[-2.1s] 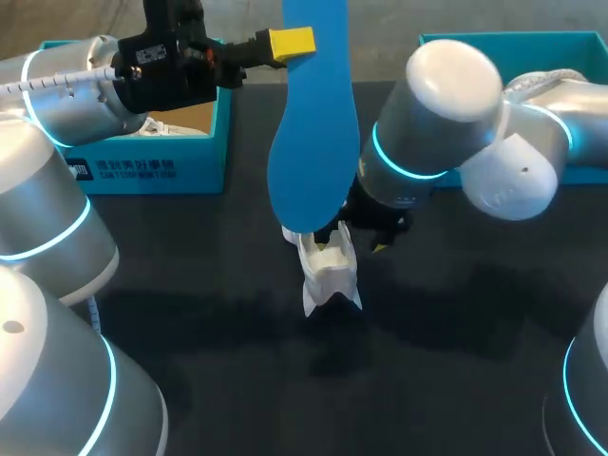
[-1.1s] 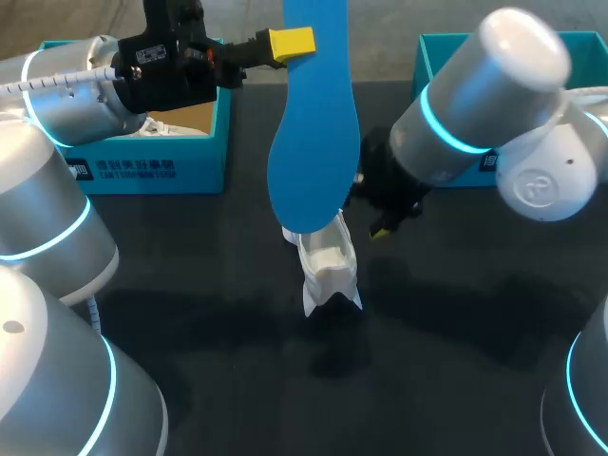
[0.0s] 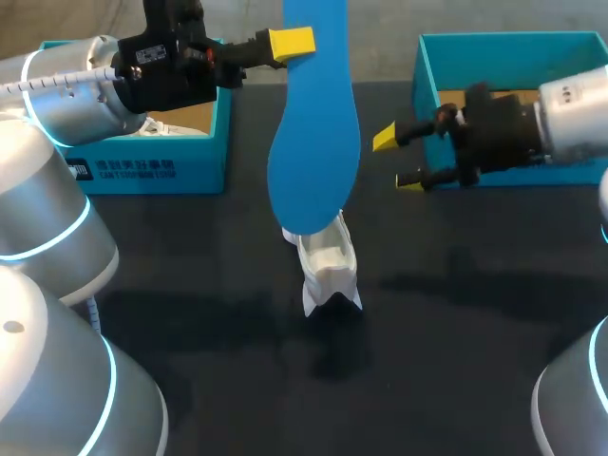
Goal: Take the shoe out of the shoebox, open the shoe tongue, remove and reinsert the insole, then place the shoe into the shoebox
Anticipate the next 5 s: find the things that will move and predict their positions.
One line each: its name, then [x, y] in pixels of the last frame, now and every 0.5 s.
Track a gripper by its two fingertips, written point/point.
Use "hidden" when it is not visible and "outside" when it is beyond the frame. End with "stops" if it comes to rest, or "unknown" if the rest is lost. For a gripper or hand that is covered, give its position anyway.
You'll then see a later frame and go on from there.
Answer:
black and blue insole: [314, 107] [317, 112] [314, 112] [326, 109] [327, 119] [327, 124] [325, 127] [322, 130] [333, 140] [346, 151] [355, 159]
robot's left gripper: [313, 40]/[312, 39] [315, 56]/[314, 56] [311, 79]/[311, 81] [318, 85]/[318, 89] [321, 87]/[320, 90] [315, 117]/[315, 120] [315, 118]/[315, 120] [316, 142]/[316, 144] [319, 175]/[318, 176] [344, 186]/[344, 187] [357, 188]/[356, 189]
robot's right gripper: [374, 148]/[395, 181] [387, 138]/[397, 175] [393, 133]/[401, 170] [393, 133]/[401, 171] [391, 132]/[393, 172] [394, 127]/[395, 168] [394, 129]/[395, 170] [395, 122]/[396, 163] [388, 122]/[389, 163] [370, 132]/[372, 167] [364, 138]/[365, 158]

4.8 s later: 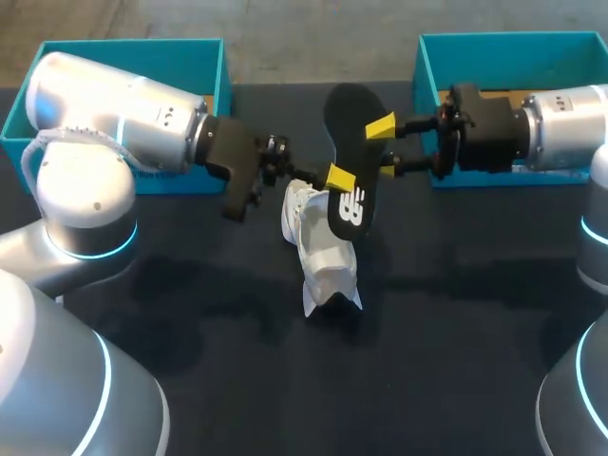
black and blue insole: [354, 158] [357, 161] [359, 165] [361, 169] [355, 182] [350, 193] [344, 195] [339, 196] [337, 195] [337, 193] [342, 188]
robot's left gripper: [352, 186]/[351, 187] [360, 190]/[359, 191] [358, 189]/[353, 196] [341, 166]/[315, 197] [329, 132]/[288, 169] [320, 117]/[268, 147] [333, 109]/[274, 126] [351, 112]/[289, 117] [358, 111]/[296, 112] [367, 102]/[304, 107] [360, 84]/[301, 101]
robot's right gripper: [366, 135]/[367, 161] [365, 145]/[365, 151] [366, 149]/[366, 151] [363, 161]/[363, 163] [358, 175]/[359, 177] [350, 186]/[351, 188] [342, 191]/[342, 192] [339, 191]/[339, 192] [338, 186]/[339, 188] [338, 184]/[339, 186] [344, 180]/[344, 182]

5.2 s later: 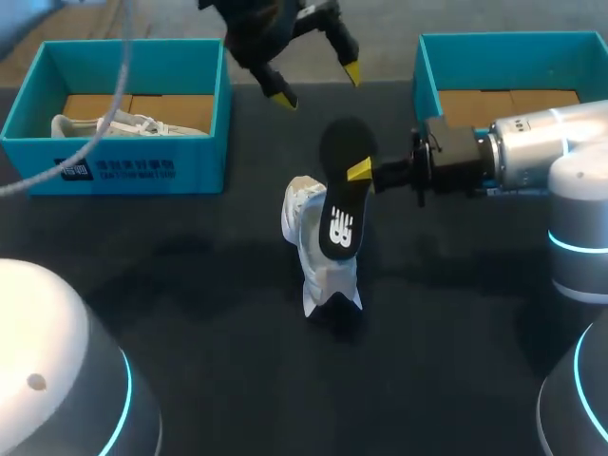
black and blue insole: [345, 186] [353, 179] [359, 172] [356, 169] [345, 174] [343, 181] [344, 178] [342, 184] [335, 199] [324, 208] [319, 210]
robot's left gripper: [353, 82]/[298, 104] [338, 89]/[297, 122] [321, 110]/[298, 145] [321, 124]/[313, 164] [335, 124]/[336, 166] [338, 128]/[339, 165] [344, 144]/[344, 159] [345, 160]/[345, 163] [339, 178]/[339, 181] [327, 187]/[327, 190] [324, 188]/[324, 192]
robot's right gripper: [348, 178]/[348, 179] [356, 168]/[357, 170] [363, 163]/[363, 164] [358, 159]/[358, 161] [349, 165]/[349, 167] [346, 174]/[346, 176] [345, 174]/[345, 176] [346, 174]/[346, 178] [359, 161]/[363, 194] [369, 171]/[376, 196] [371, 174]/[380, 193]

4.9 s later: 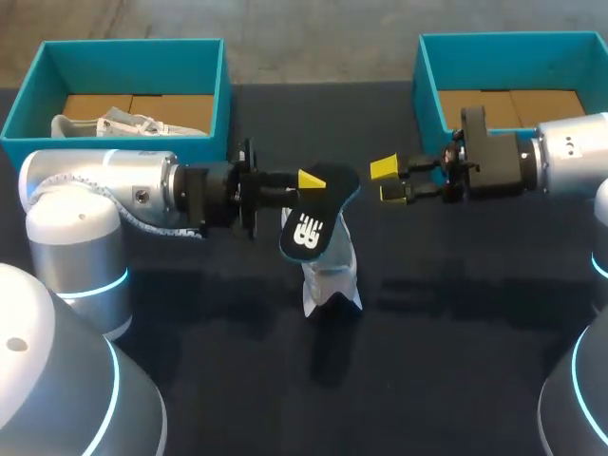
black and blue insole: [319, 210] [319, 210] [305, 214] [286, 230] [271, 247] [274, 256] [275, 256] [277, 254] [284, 246] [298, 238] [310, 236]
robot's left gripper: [324, 188]/[324, 192] [324, 188]/[324, 192] [313, 197]/[313, 200] [296, 218]/[296, 222] [285, 238]/[285, 242] [287, 246]/[288, 249] [288, 245]/[288, 249] [288, 245]/[289, 248] [293, 239]/[294, 242] [305, 232]/[305, 236] [319, 236]/[319, 239]
robot's right gripper: [371, 174]/[380, 193] [371, 174]/[380, 193] [379, 192]/[390, 201] [388, 225]/[400, 220] [391, 254]/[404, 245] [395, 269]/[407, 261] [396, 270]/[408, 261] [396, 270]/[408, 261] [403, 268]/[417, 243] [397, 260]/[410, 229] [395, 258]/[408, 227]

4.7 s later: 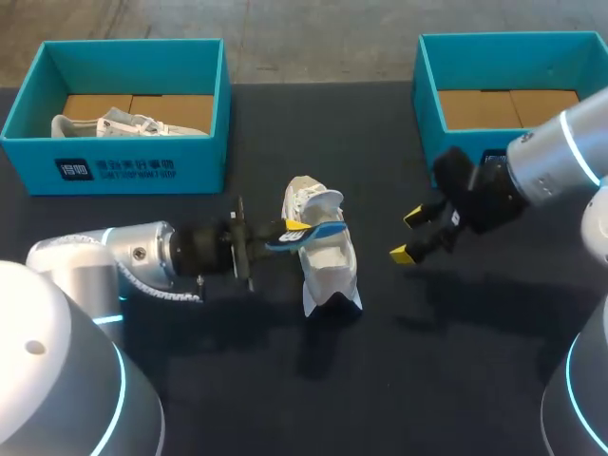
black and blue insole: [306, 236] [313, 236] [321, 236] [332, 239] [334, 242] [331, 245] [329, 252] stops
robot's left gripper: [311, 231]/[312, 234] [319, 236]/[320, 239] [321, 236]/[322, 239] [333, 241]/[334, 244] [331, 243]/[332, 246] [327, 243]/[328, 246] [326, 249]/[326, 252] [325, 247]/[326, 250] [326, 238]/[329, 256] [327, 250]/[327, 254] [321, 248]/[321, 251]
robot's right gripper: [395, 257]/[408, 226] [397, 266]/[409, 232] [401, 273]/[410, 237] [404, 278]/[413, 242] [405, 282]/[413, 245] [395, 275]/[399, 236] [392, 263]/[392, 225] [391, 254]/[390, 218] stops

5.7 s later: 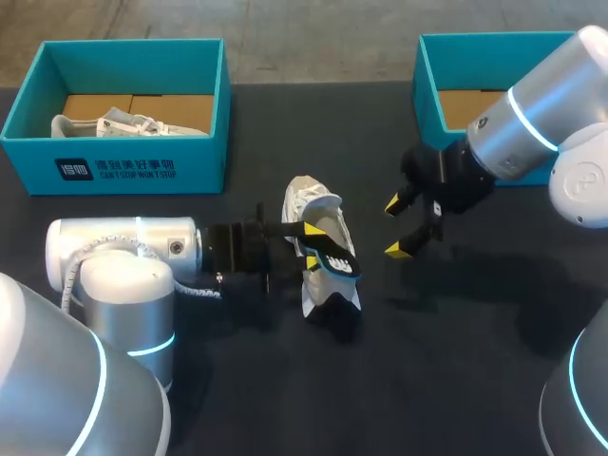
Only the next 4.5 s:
black and blue insole: [329, 254] [328, 247] [327, 243] stops
robot's left gripper: [323, 237]/[324, 255] [333, 233]/[333, 253] [334, 248]/[334, 251] [330, 251]/[330, 254] [333, 242]/[333, 253] [337, 233]/[336, 256] [335, 250]/[335, 253] [333, 249]/[333, 252] [340, 233]/[337, 262] [337, 251]/[336, 254]
robot's right gripper: [390, 254]/[390, 216] [389, 253]/[389, 216] [390, 252]/[390, 213] [385, 253]/[383, 213] [381, 255]/[378, 215] [379, 252]/[377, 213] [383, 254]/[381, 214] [379, 256]/[378, 215] [386, 254]/[387, 213] [390, 254]/[391, 212]

